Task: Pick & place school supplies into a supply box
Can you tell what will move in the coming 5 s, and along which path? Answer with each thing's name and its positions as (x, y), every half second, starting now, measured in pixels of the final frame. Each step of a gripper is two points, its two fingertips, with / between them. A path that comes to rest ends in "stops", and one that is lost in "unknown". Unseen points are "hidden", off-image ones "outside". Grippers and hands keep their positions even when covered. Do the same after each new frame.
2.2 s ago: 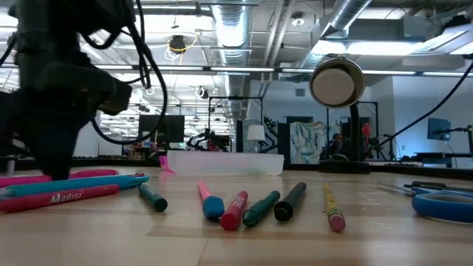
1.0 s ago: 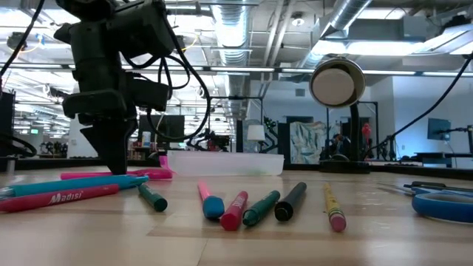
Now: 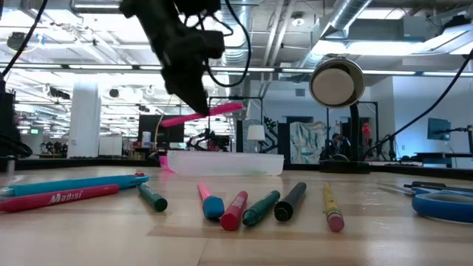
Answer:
pink pen: (202, 115) (209, 120) (215, 117) hidden hidden hidden hidden hidden hidden hidden hidden
black pen: (449, 188) (449, 188) (449, 188) (449, 188) (449, 188) (449, 188) (449, 188) (449, 188) (451, 188) (459, 188) (459, 188)
robot's left gripper: (206, 115)/(206, 115) (211, 120)/(212, 120) (217, 117)/(218, 116) (214, 119)/(217, 116) (222, 111)/(224, 106) (227, 107)/(229, 103) stops
robot's right gripper: outside outside outside outside (407, 9)/(415, 24) outside outside outside outside outside outside

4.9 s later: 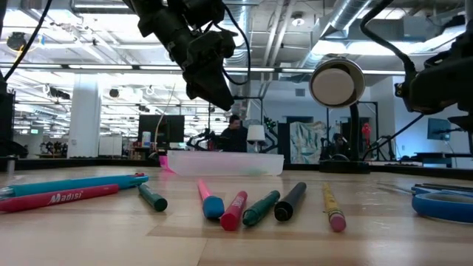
black pen: (460, 188) (459, 188) (458, 188) (457, 188) (452, 158) (406, 124) (338, 106) (265, 108) (247, 108) hidden hidden
robot's left gripper: (228, 107)/(230, 103) (225, 109)/(227, 104) (226, 108)/(228, 103) (226, 107)/(228, 102) (226, 107)/(228, 102) (227, 81)/(229, 74) (193, 56)/(195, 49) (158, 57)/(160, 52) (137, 67)/(139, 62) (132, 67)/(135, 62) (129, 67)/(131, 61)
robot's right gripper: outside outside outside outside outside (433, 127)/(434, 127) (336, 110)/(337, 110) (268, 111)/(268, 111) (247, 127)/(247, 127) (241, 137)/(242, 137) (237, 131)/(240, 132)

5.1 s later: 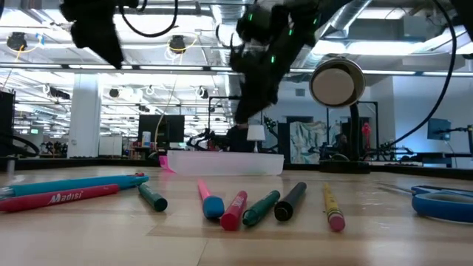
robot's left gripper: (120, 68)/(120, 62) (70, 62)/(68, 53) outside outside outside outside outside outside outside outside outside
robot's right gripper: (234, 120)/(237, 121) (239, 49)/(241, 55) (258, 24)/(261, 31) (265, 26)/(268, 33) stops

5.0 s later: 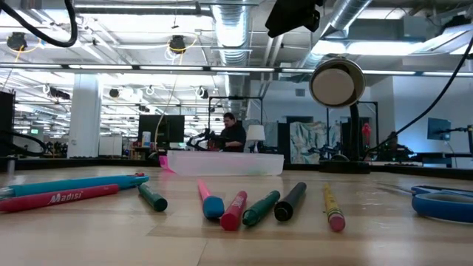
orange pencil: hidden hidden hidden hidden (84, 103) (158, 98) (198, 106) (223, 125) (224, 137) (219, 144) hidden
robot's left gripper: outside outside outside outside (101, 99)/(101, 99) (174, 92)/(174, 92) (204, 110)/(204, 110) (227, 121)/(227, 120) (231, 134)/(231, 134) (222, 136)/(223, 136) (222, 131)/(226, 127)
robot's right gripper: (268, 28)/(269, 35) (268, 28)/(269, 35) (267, 28)/(269, 35) (267, 27)/(269, 34) (266, 27)/(269, 34) (268, 23)/(271, 32) (273, 19)/(276, 29) (284, 17)/(288, 28) (307, 20)/(311, 30) (312, 19)/(317, 28) (342, 36)/(346, 43)

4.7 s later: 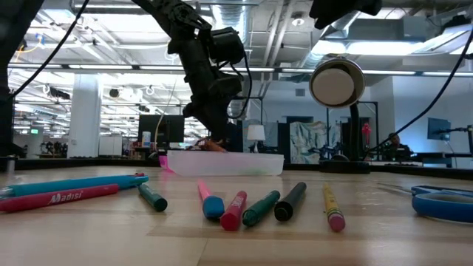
robot's left gripper: (220, 137)/(224, 135) (224, 112)/(227, 108) (220, 70)/(222, 65) (215, 72)/(218, 67) (214, 72)/(216, 67) stops
robot's right gripper: (313, 18)/(318, 27) (375, 51)/(381, 57) (434, 71)/(448, 79) outside outside outside outside outside outside outside outside

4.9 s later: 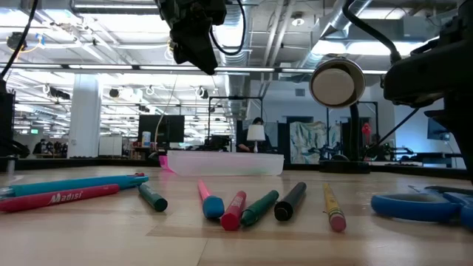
black pen: (469, 193) (469, 193) (465, 192) (468, 193) (468, 159) (438, 98) (355, 79) (290, 92) (255, 109) (234, 127) (234, 137)
robot's left gripper: (212, 72)/(213, 67) (211, 73)/(212, 67) (211, 71)/(212, 65) (211, 71)/(212, 65) (211, 71)/(212, 66) (201, 74)/(201, 69) (187, 47)/(188, 43) (165, 38)/(167, 34) (140, 60)/(142, 57) (119, 65)/(122, 61) (106, 55)/(109, 52)
robot's right gripper: outside outside outside outside outside (432, 80)/(434, 80) (339, 82)/(340, 83) (281, 89)/(281, 90) (249, 109)/(250, 109) (228, 126)/(229, 126) (236, 137)/(236, 137)

